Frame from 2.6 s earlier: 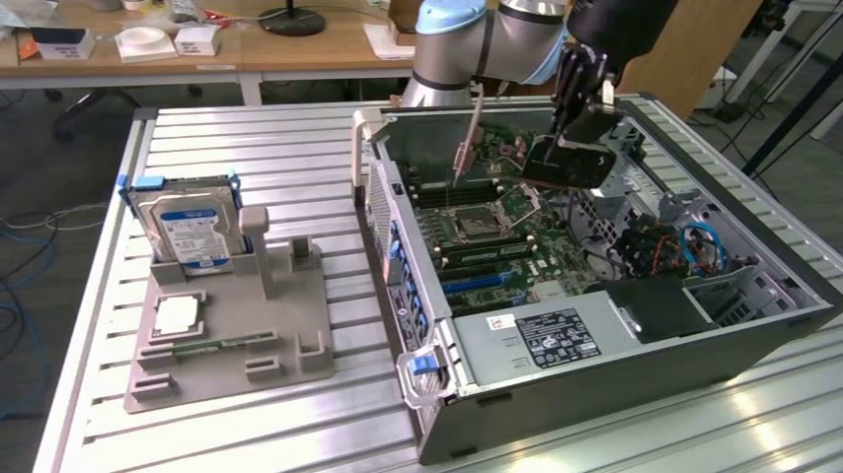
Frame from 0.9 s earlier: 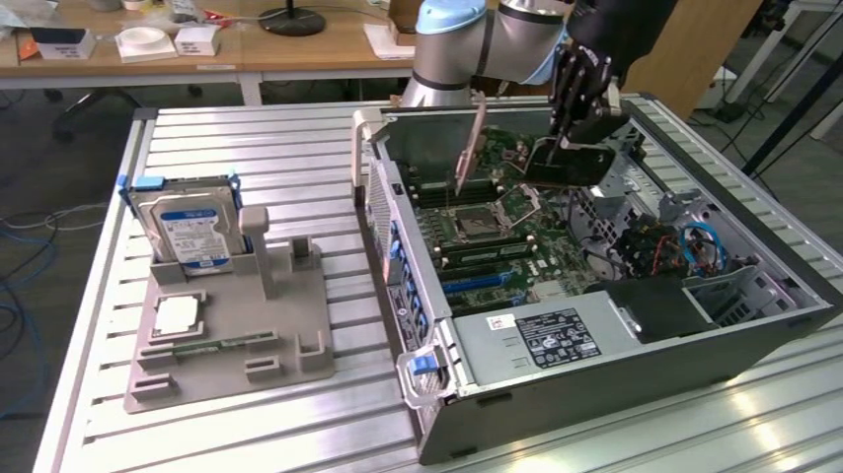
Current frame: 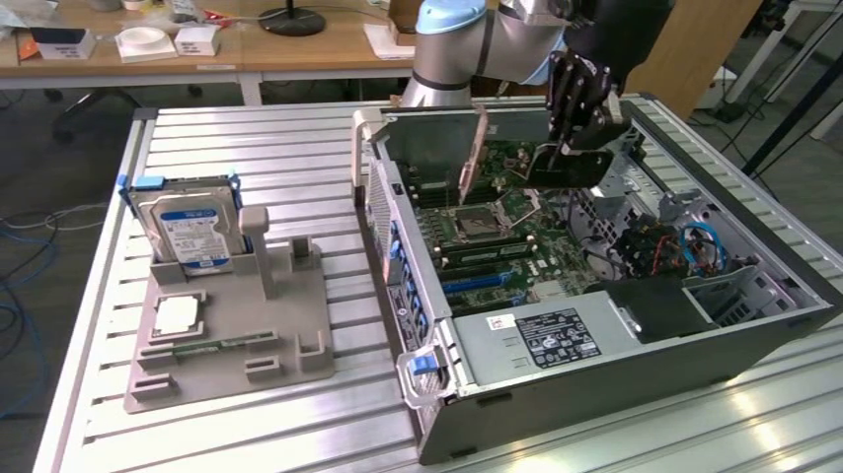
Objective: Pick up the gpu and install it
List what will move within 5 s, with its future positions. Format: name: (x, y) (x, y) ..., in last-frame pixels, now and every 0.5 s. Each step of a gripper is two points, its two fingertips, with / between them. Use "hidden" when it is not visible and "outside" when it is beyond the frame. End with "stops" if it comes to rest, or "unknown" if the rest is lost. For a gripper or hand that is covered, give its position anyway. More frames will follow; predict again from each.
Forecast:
graphics card: (537, 162) (537, 164) (535, 167) (534, 171) (532, 174) (531, 178) (529, 181) stops
gripper: (551, 158)/(556, 168) (550, 160)/(556, 170) (550, 160)/(557, 170) (548, 164)/(554, 174) (545, 171)/(551, 180) (542, 176)/(549, 186) stops

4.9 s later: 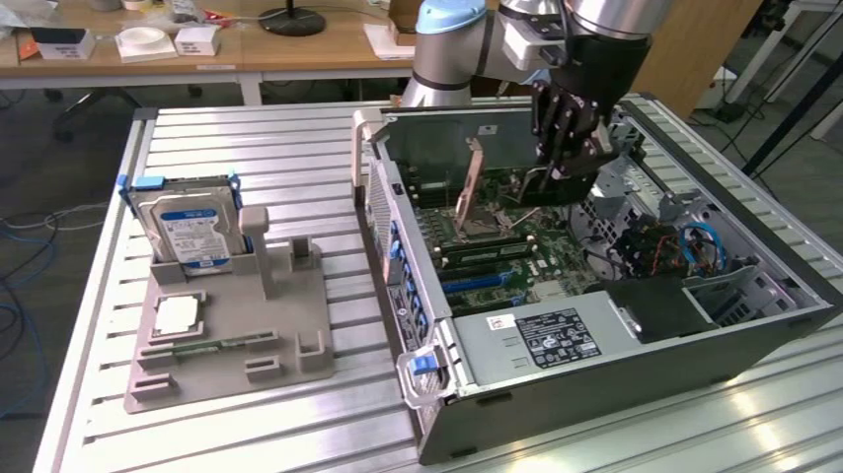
graphics card: (528, 185) (527, 188) (525, 190) (522, 193) (519, 195) (517, 198) (515, 201) (513, 204) (510, 207) stops
gripper: (540, 180)/(546, 190) (539, 182)/(545, 192) (537, 185)/(543, 195) (534, 188)/(540, 198) (532, 190)/(538, 200) (529, 192)/(535, 202) (526, 195)/(531, 204) (523, 197)/(529, 207) (522, 201)/(528, 211) stops

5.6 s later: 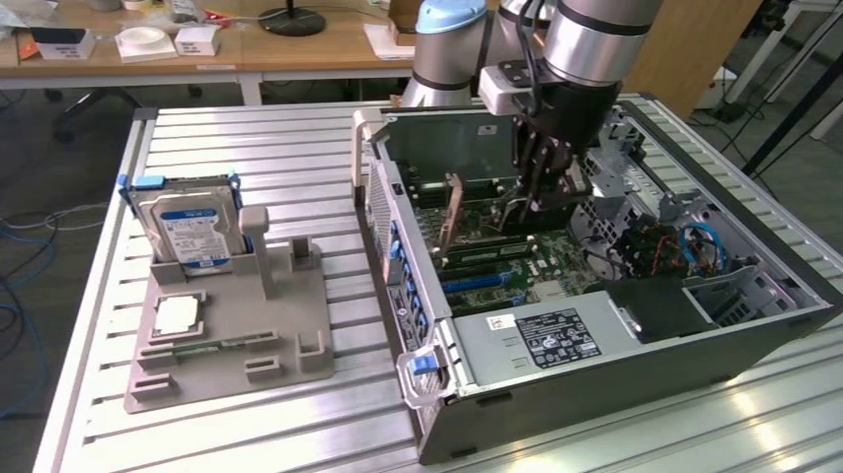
graphics card: (506, 217) (504, 223) (500, 229) (496, 235) (493, 240) (490, 244) (487, 249) (485, 253) (482, 257) stops
gripper: (521, 211)/(527, 221) (520, 216)/(525, 226) (514, 222)/(519, 232) (507, 228)/(512, 238) (502, 233)/(507, 243) (500, 237)/(505, 247) (498, 240)/(503, 250) (493, 246)/(498, 256) (488, 250)/(493, 260) stops

